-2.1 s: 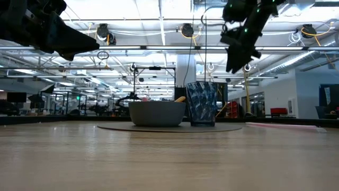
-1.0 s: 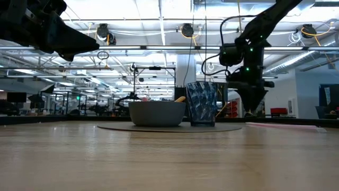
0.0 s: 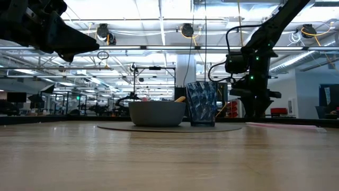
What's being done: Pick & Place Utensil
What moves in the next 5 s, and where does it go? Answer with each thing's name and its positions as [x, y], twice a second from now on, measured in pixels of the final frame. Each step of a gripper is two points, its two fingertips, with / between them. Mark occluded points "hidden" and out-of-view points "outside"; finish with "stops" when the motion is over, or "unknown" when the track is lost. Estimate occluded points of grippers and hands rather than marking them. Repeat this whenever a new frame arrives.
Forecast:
pink wrapped straw: [284, 126] [284, 126] [284, 126] [284, 126] [284, 126] [286, 126] [285, 124] [278, 115] [254, 86] [227, 55] [216, 39]
robot's right gripper: [250, 124]/[257, 123] [251, 124]/[258, 123] [250, 124]/[256, 124] [249, 125]/[258, 124] [256, 129]/[263, 129] [260, 130]/[261, 130] [258, 129]/[258, 129] [246, 114]/[246, 114] [233, 73]/[233, 73] [219, 34]/[219, 34] [213, 15]/[213, 15]

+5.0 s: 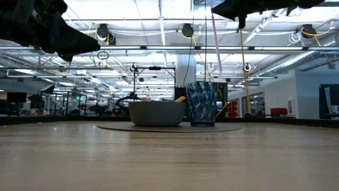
pink wrapped straw: [216, 39] [208, 40] [207, 41] [208, 43] [212, 46] [207, 58] [204, 71] [204, 73] [204, 76] stops
robot's right gripper: [213, 15]/[213, 15] [204, 11]/[204, 11] [203, 12]/[203, 12] [206, 11]/[206, 11] [215, 24]/[215, 24] [208, 37]/[208, 37] [204, 51]/[204, 51] [202, 57]/[202, 57] [202, 59]/[203, 60] [201, 58]/[204, 62] [201, 58]/[206, 65]

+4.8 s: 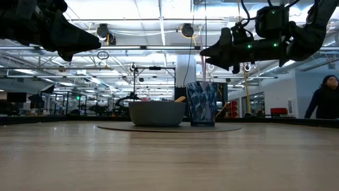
pink wrapped straw: [204, 79] [205, 79] [206, 79] [211, 79] [218, 80] stops
robot's right gripper: [201, 58]/[206, 64] [202, 54]/[207, 62] [202, 61]/[209, 70] [206, 62]/[212, 70] [213, 65]/[221, 71] [216, 51]/[224, 59] [226, 29]/[232, 39] [241, 5]/[238, 21] [266, 15]/[253, 32] [275, 39]/[261, 51] [273, 42]/[257, 54]

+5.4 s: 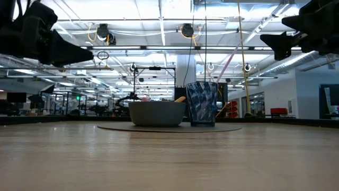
robot's left gripper: [93, 54]/[92, 52] [94, 48]/[92, 46] [101, 45]/[99, 43] [96, 48]/[94, 46] [90, 50]/[87, 48] [83, 47]/[79, 45] [83, 47]/[79, 45] [83, 45]/[79, 42] stops
robot's right gripper: [280, 38]/[261, 51] [282, 40]/[262, 53] [284, 41]/[263, 53] [279, 47]/[262, 57] [279, 44]/[261, 55] [280, 44]/[262, 54] [280, 44]/[262, 54] [281, 58]/[262, 67] stops

